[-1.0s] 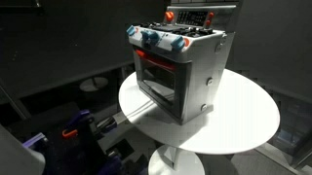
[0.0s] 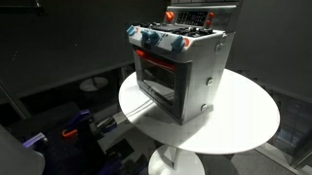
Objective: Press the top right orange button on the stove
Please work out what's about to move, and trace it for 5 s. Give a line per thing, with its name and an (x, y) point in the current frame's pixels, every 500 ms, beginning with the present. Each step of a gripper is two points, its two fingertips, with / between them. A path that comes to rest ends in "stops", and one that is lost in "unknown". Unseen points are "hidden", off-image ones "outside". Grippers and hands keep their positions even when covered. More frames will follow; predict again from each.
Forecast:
black robot gripper: outside outside outside (205, 9)/(230, 3) (209, 12)/(235, 7) (210, 13)/(236, 8) (211, 13)/(237, 9) (211, 14)/(236, 12) outside outside outside

